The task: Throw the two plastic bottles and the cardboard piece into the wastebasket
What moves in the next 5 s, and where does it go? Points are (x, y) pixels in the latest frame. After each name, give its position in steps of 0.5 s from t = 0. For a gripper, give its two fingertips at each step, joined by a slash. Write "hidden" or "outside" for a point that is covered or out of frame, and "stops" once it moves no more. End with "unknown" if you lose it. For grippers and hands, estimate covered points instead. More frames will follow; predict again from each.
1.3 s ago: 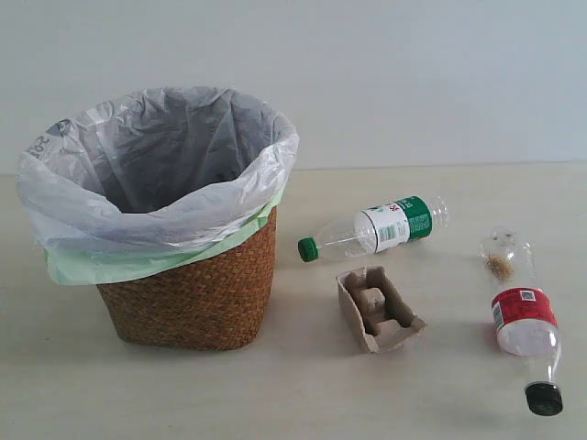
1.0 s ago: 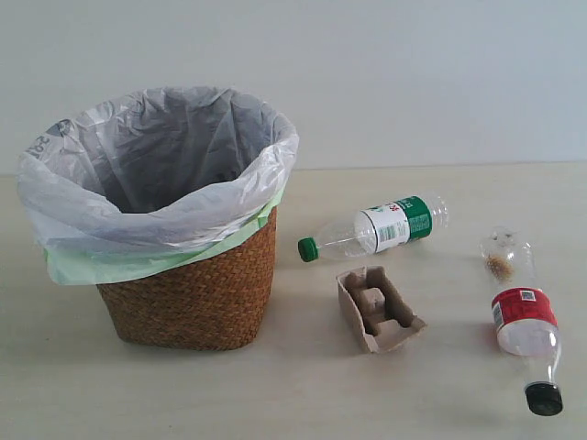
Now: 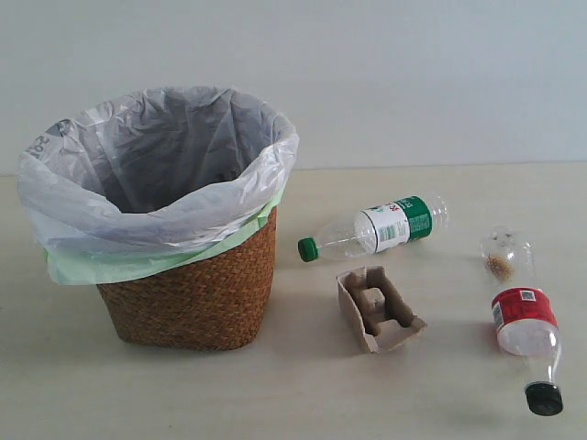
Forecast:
clear plastic bottle with green cap and label: (376, 228) (376, 228) (376, 228) (376, 228) (376, 228) (376, 228) (376, 228) (376, 228) (375, 227) (376, 160) (423, 53)
robot's right gripper: outside (527, 118)/(580, 25) (460, 219)/(453, 141) (446, 246)/(421, 176) (432, 243)/(410, 177) (418, 240)/(400, 176) (416, 239)/(398, 175) (413, 239)/(400, 174) (413, 233)/(405, 199) (405, 214)/(414, 178) (430, 83)/(472, 62)

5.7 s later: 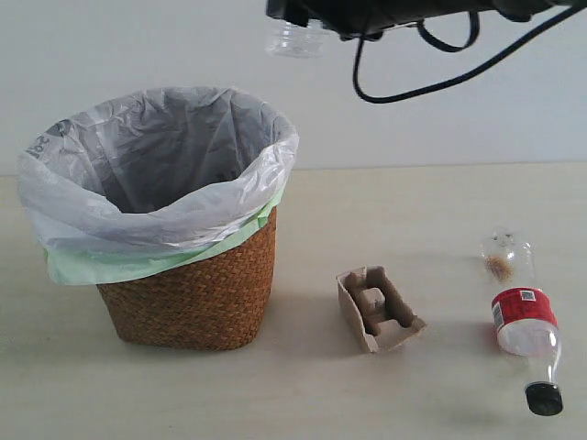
clear plastic bottle with green cap and label: (299, 9) hidden hidden hidden hidden hidden (107, 159) hidden hidden hidden hidden
robot's right gripper: (266, 1)/(315, 14) (316, 40)/(354, 3) (268, 41)/(317, 52) (282, 28)/outside (358, 26)/(410, 16) outside (242, 23)/(337, 31) (428, 187)/(518, 153) (475, 236)/(570, 227) (487, 283)/(581, 267) (483, 340)/(578, 330)

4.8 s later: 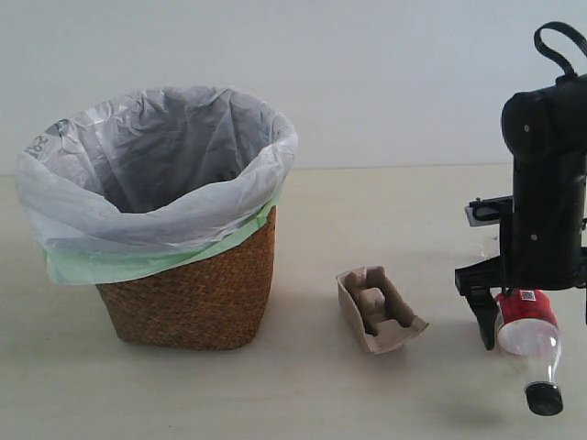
clear plastic bottle with red label and black cap: (523, 313) (532, 304) (527, 239) (525, 6) (455, 23) (292, 13) (482, 5) (326, 5) (241, 10) (306, 21) (296, 73)
robot's right gripper: (492, 344)/outside (498, 337)/(568, 329) (499, 248)/(548, 242) outside (440, 6)/(490, 9) outside outside outside outside outside outside

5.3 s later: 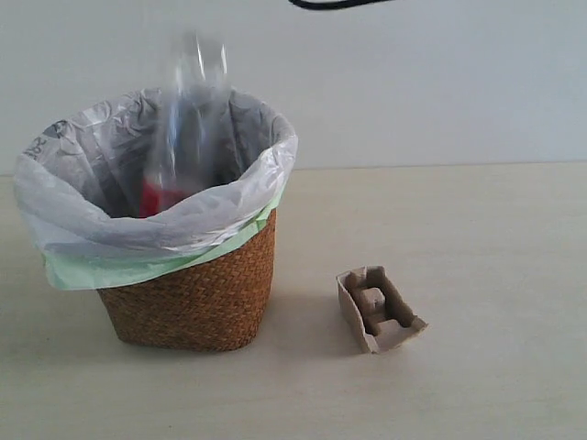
clear plastic bottle with red label and black cap: (180, 160) (214, 191) stops
brown cardboard piece: (379, 310) (379, 310) (379, 310) (379, 310) (425, 254) (489, 102) (378, 71) (303, 37) (495, 31) (308, 42) (291, 53)
robot's right gripper: outside (366, 121)/(464, 92) (330, 275)/(407, 246) (338, 325)/(406, 291) (401, 288)/(420, 274) (486, 54)/(517, 37) (292, 66)/(321, 71) (261, 39)/(290, 39) (528, 5)/outside outside (349, 89)/(376, 76)

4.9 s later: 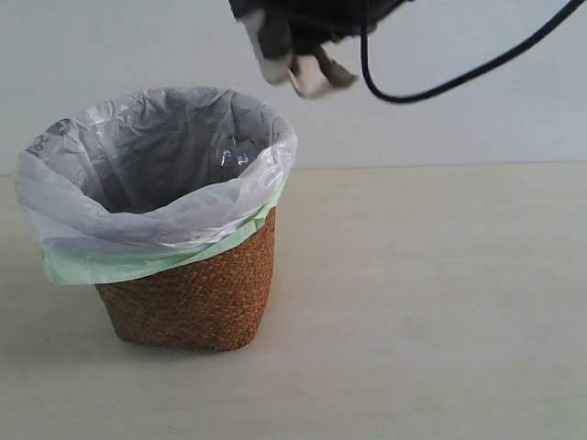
brown cardboard piece: (299, 55) (257, 42) (215, 30) (179, 217) (179, 223) stops
robot's right gripper: (278, 59)/(307, 53) (521, 3)/outside outside (230, 28)/(322, 20) outside outside stops

